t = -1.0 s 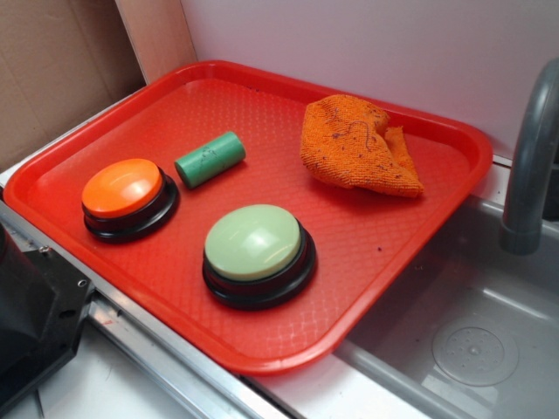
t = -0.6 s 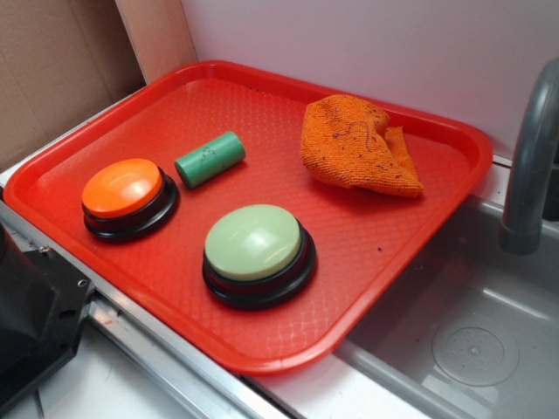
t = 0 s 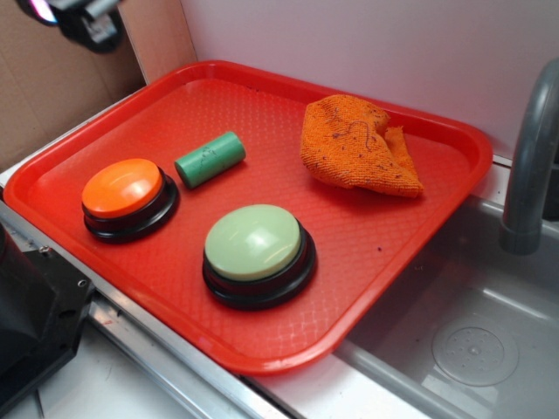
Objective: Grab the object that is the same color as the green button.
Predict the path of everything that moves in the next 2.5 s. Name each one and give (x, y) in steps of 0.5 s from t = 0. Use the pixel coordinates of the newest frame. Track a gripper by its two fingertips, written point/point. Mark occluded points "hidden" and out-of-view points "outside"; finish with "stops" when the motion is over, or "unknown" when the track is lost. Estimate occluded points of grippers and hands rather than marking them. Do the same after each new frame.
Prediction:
green cylinder: (211, 160) (211, 160) (211, 160) (211, 160) (211, 161) (206, 128)
robot's right gripper: (73, 26)/(112, 45) (143, 81)/(187, 105) (177, 133)/(219, 162) (192, 162)/(233, 189) (197, 169)/(228, 187) (191, 140)/(223, 156)

